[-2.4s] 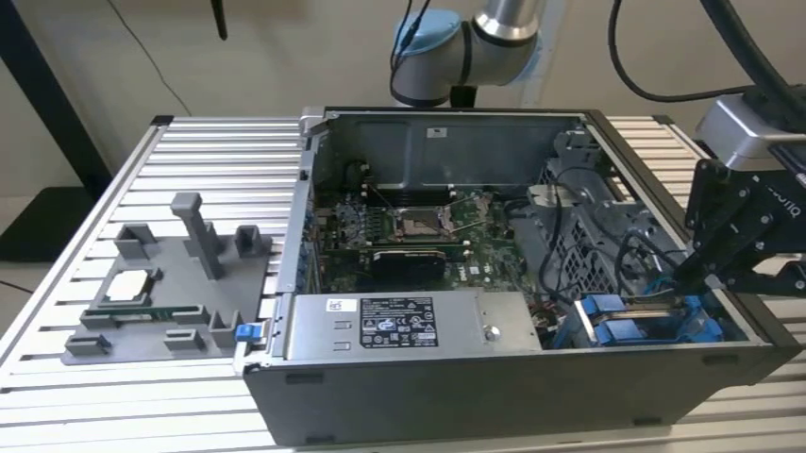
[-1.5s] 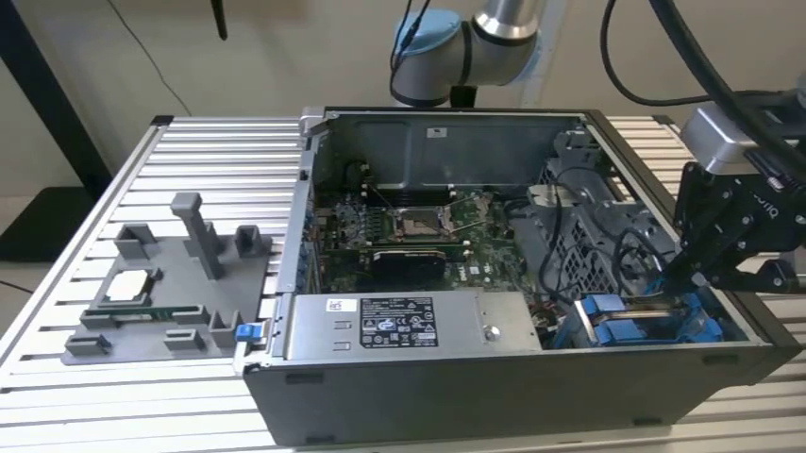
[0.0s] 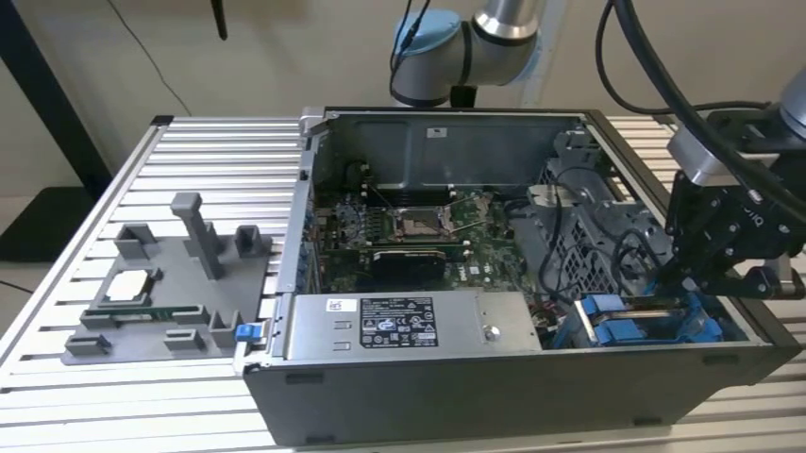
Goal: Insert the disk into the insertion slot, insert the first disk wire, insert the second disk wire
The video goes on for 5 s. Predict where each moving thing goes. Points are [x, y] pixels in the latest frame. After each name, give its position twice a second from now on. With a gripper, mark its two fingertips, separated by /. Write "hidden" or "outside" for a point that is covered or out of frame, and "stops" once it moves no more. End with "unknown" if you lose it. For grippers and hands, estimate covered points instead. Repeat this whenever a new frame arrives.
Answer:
gripper: [671, 290]/[671, 290] [670, 291]/[670, 291] [669, 292]/[669, 292] [669, 293]/[669, 293] [668, 294]/[668, 294] [667, 294]/[667, 294] [667, 294]/[667, 294] [665, 297]/[665, 297] [663, 299]/[663, 299] [652, 250]/[698, 329] [661, 235]/[711, 315]

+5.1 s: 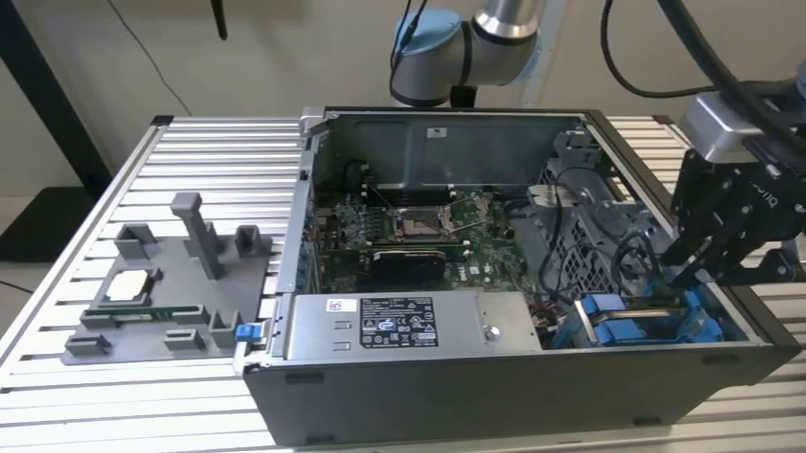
gripper: [663, 232]/[714, 312] [671, 220]/[725, 300] [672, 219]/[725, 300] [675, 219]/[729, 299] [685, 219]/[740, 299] [695, 218]/[753, 298] [704, 221]/[762, 300] [721, 269]/[723, 273] [720, 274]/[720, 274] stops

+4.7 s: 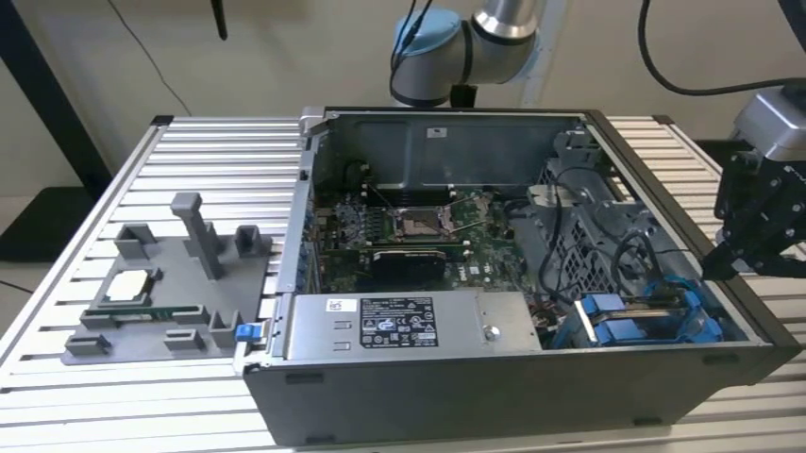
black disk power cable: [632, 255] [632, 254] [630, 253] [627, 251] [623, 249] [618, 247] [615, 250] [613, 253] stops
gripper: [719, 273]/[719, 273] [715, 266]/[715, 266] [710, 257]/[710, 257] [699, 253]/[699, 253] [682, 251]/[682, 251] [657, 250]/[657, 250] [640, 256]/[640, 256] [638, 267]/[638, 267] [637, 277]/[637, 277] stops

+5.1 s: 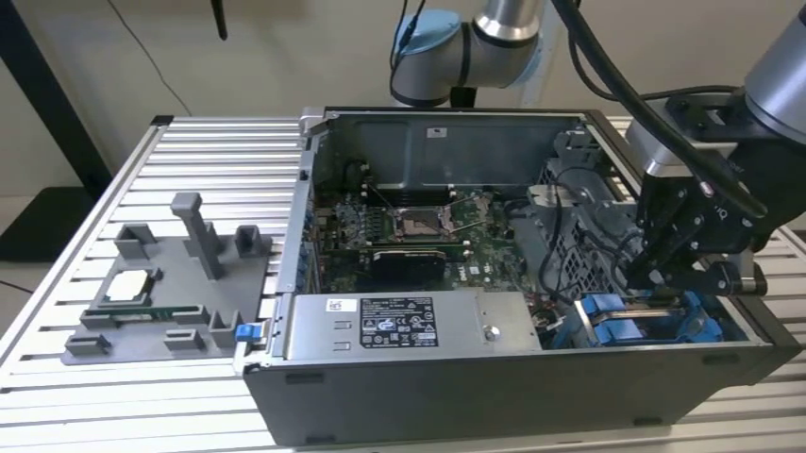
gripper: [639, 283]/[639, 283] [640, 283]/[640, 283] [644, 285]/[644, 285] [649, 286]/[649, 286] [652, 289]/[652, 289] [653, 291]/[653, 291] stops

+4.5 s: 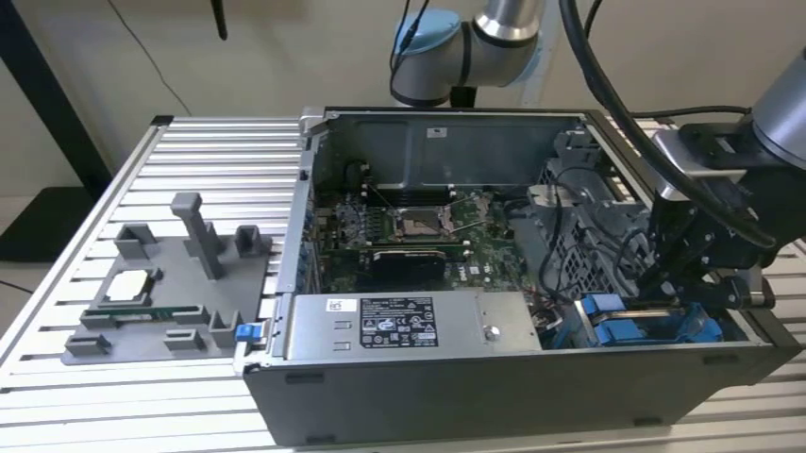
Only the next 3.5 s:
gripper: [652, 293]/[652, 293] [651, 295]/[651, 295] [649, 297]/[649, 297] [641, 246]/[683, 328] [651, 229]/[697, 312] [660, 214]/[709, 298] stops

